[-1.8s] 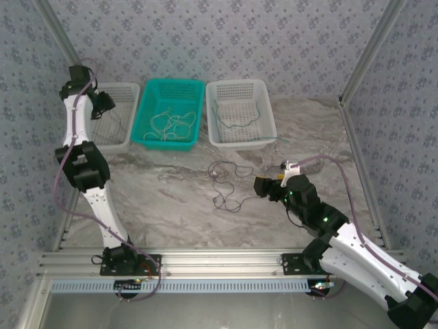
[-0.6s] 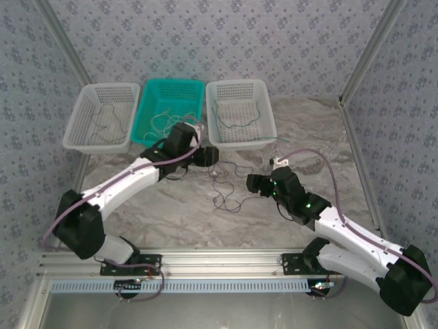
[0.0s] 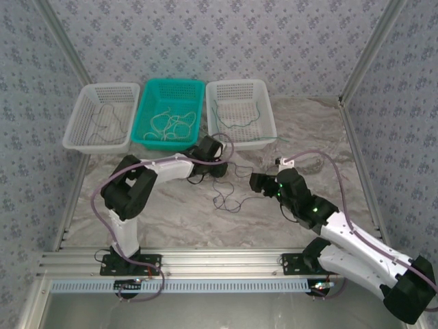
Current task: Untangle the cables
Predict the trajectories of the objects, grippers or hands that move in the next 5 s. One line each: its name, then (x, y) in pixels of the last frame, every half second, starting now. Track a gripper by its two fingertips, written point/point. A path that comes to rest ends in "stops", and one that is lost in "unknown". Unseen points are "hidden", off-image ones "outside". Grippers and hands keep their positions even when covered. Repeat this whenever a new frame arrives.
long black cable: (227, 180) (231, 174) (235, 169) (225, 143) (208, 110) (142, 67) (123, 75) (116, 95) (110, 115) (108, 119) (108, 119)
robot's left gripper: (214, 165)/(223, 168) (223, 167)/(223, 167) (239, 149)/(240, 150) (234, 114)/(234, 115) (198, 51)/(199, 52) outside (52, 12)/(53, 12) (75, 61)/(75, 61) (79, 95)/(89, 85) (101, 86)/(112, 76) (176, 120)/(189, 120)
robot's right gripper: (254, 175)/(273, 176) (253, 175)/(273, 177) (241, 172)/(260, 172) (245, 181)/(254, 181) (248, 189)/(262, 189) (252, 181)/(269, 181) (259, 180)/(276, 181) (259, 181)/(276, 183) (260, 181)/(277, 183) (260, 179)/(278, 183) (269, 175)/(286, 184)

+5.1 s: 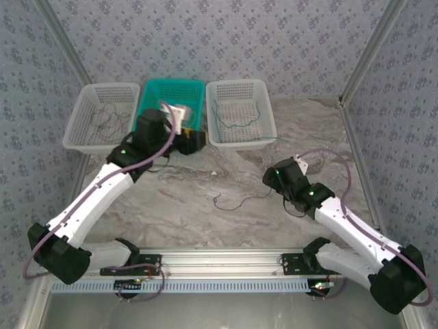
short black cable: (249, 193) (249, 193) (249, 193) (247, 192) (250, 178) (184, 128) (115, 93) (103, 74) (109, 117) stops
robot's left gripper: (192, 132)/(205, 134) (243, 172)/(254, 179) (258, 170)/(269, 175) (265, 174)/(265, 175) (265, 158)/(265, 158) (201, 101)/(201, 101) (103, 79)/(103, 78) (72, 48)/(72, 48) (78, 73)/(84, 71) (86, 95)/(95, 88) (145, 132)/(159, 129)
robot's right gripper: (270, 175)/(287, 184) (287, 172)/(302, 186) (290, 174)/(304, 189) (290, 177)/(304, 192) (280, 180)/(296, 192) (267, 155)/(280, 165) (242, 156)/(257, 162) (236, 152)/(252, 159) (236, 154)/(252, 160) (245, 156)/(262, 161) (292, 154)/(312, 163)

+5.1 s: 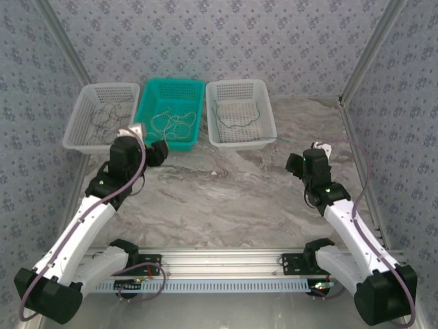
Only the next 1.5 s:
robot's left gripper: (146, 145)/(162, 142) (126, 170)/(153, 167) (114, 170)/(138, 164) (127, 163)/(149, 161)

